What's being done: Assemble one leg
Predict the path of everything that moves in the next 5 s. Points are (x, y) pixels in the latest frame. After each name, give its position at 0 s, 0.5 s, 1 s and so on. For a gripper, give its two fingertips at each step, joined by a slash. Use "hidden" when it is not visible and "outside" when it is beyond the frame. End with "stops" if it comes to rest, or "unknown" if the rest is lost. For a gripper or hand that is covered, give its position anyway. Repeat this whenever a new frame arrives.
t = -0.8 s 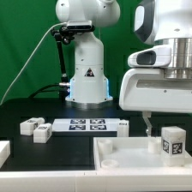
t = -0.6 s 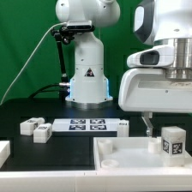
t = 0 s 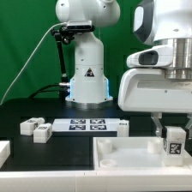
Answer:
white table leg with markers: (174, 146) (172, 147) (171, 146) (172, 146) (173, 146) (173, 146) (173, 146) (172, 146) (169, 146) (161, 146) (161, 146)
white square tabletop: (141, 156) (141, 156) (141, 156) (141, 156) (141, 156) (141, 156) (141, 156) (140, 154) (137, 154) (131, 153) (132, 154)
gripper: (166, 137)/(182, 138) (165, 137)/(182, 139) (167, 137)/(179, 140) (171, 136)/(178, 140) (162, 135)/(190, 142) (161, 136)/outside (157, 137)/outside (164, 137)/(182, 138) (164, 137)/(181, 138) (154, 137)/(170, 140) (144, 136)/(178, 142)

